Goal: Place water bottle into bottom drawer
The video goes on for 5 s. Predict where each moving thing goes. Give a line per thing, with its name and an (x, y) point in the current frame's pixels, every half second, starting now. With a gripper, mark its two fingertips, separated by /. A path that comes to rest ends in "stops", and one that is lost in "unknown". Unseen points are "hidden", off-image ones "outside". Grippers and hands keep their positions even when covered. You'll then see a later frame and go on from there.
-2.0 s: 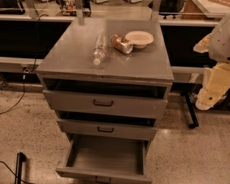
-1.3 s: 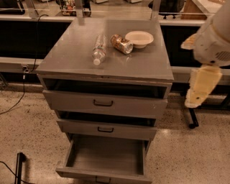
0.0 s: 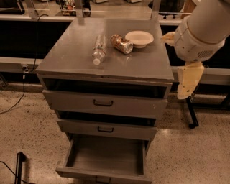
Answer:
robot gripper with yellow fingers: (161, 39)/(180, 98) (140, 38)/(170, 92) (128, 40)/(169, 89) (112, 42)/(159, 79) (95, 45)/(149, 70) (84, 46)/(134, 60) (75, 49)/(121, 55) (73, 51)/(116, 57) (77, 53)/(114, 58) (85, 55)/(111, 59) (89, 56)/(108, 60)

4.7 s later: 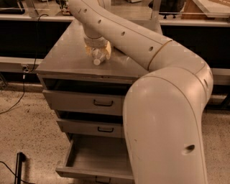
clear plastic water bottle: (100, 49) (100, 49) (99, 52) (99, 55) (107, 64) (114, 73) (113, 77) (113, 97) (114, 105) (116, 110) (117, 116)
robot gripper with yellow fingers: (89, 56)/(109, 59) (90, 57)/(107, 60) (89, 58)/(107, 63) (87, 61)/(107, 68) (94, 70)/(115, 79) (103, 80)/(122, 89) (102, 83)/(121, 93) (104, 103)/(119, 112) (106, 111)/(119, 120) (108, 115)/(121, 125) (108, 121)/(121, 131)

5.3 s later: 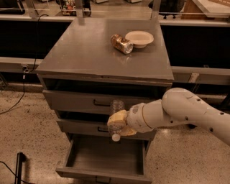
clear plastic water bottle: (116, 120) (116, 126) (115, 134) (115, 137) (117, 142) (117, 147) (113, 151) (110, 161) (109, 170) (110, 169) (113, 163)
robot gripper with yellow fingers: (108, 124)/(120, 134) (107, 131)/(119, 140) (106, 141)/(117, 149) (106, 143)/(117, 152) (110, 148)/(116, 155) (111, 153)/(116, 160) (107, 156)/(114, 164) (105, 165)/(113, 174) (106, 173)/(114, 181) (107, 172)/(115, 181) (109, 165)/(116, 175)

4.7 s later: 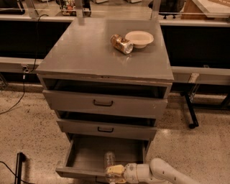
clear plastic water bottle: (110, 168) (114, 160) (120, 151) (120, 151) (120, 151) (119, 150) (117, 150) (117, 151) (116, 151) (109, 153) (93, 158)
robot gripper with yellow fingers: (107, 171)/(115, 180) (110, 162)/(116, 172) (116, 153)/(121, 161) (116, 153)/(120, 160) (115, 153)/(120, 160) (114, 153)/(119, 159) (112, 153)/(116, 158) (112, 154)/(116, 159) (111, 154)/(116, 160) (110, 153)/(116, 161) (108, 151)/(115, 164)

